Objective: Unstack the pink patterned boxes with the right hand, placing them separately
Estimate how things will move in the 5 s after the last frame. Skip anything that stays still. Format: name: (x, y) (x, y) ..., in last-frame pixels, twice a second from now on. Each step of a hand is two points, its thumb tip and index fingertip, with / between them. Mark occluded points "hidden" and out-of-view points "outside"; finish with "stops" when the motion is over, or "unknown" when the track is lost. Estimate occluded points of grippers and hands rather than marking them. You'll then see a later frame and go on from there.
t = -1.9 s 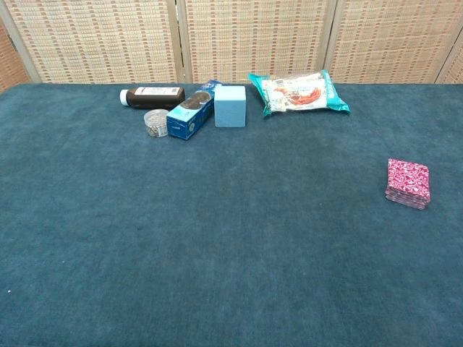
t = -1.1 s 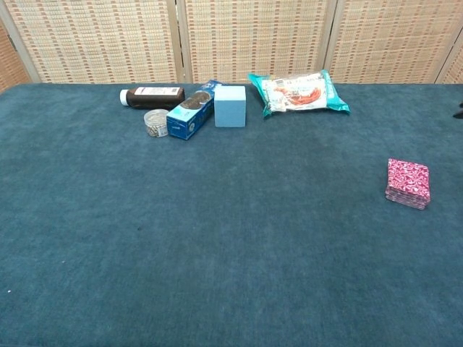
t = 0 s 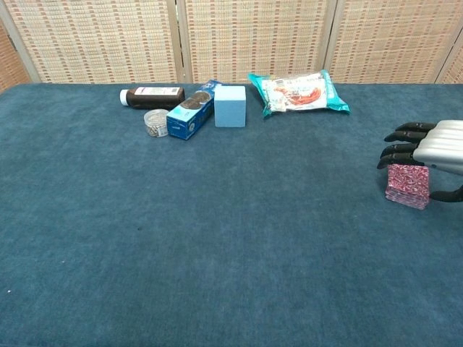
pink patterned card stack: (408, 179) (407, 177) (407, 176) (408, 177) (410, 179) (410, 178) (411, 176) (409, 173) (384, 197) (363, 215) (359, 218)
five-fingered robot hand: (430, 195)/(377, 168) (428, 194)/(376, 168) (425, 197)/(377, 172) (427, 195)/(383, 173) (430, 194)/(387, 174) (429, 192)/(386, 173) (429, 190)/(387, 171) (427, 187)/(384, 168) (404, 209)/(357, 189) (383, 228)/(327, 201) (404, 211)/(338, 176)

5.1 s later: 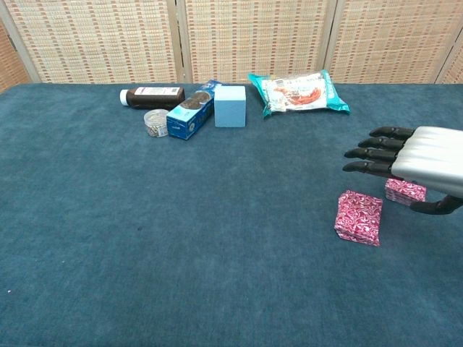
pink patterned card stack: (407, 184) (407, 184) (407, 184) (407, 184) (407, 184) (409, 184) (412, 184) (410, 183) (411, 189) (428, 234) (424, 243)
five-fingered robot hand: (410, 206)/(343, 169) (443, 190)/(376, 156) (431, 195)/(375, 168) (426, 197)/(376, 174) (425, 197)/(377, 175) (425, 197)/(381, 177) (425, 197)/(388, 180) (424, 194)/(385, 176) (427, 202)/(384, 182) (451, 246)/(400, 223) (462, 251)/(384, 221)

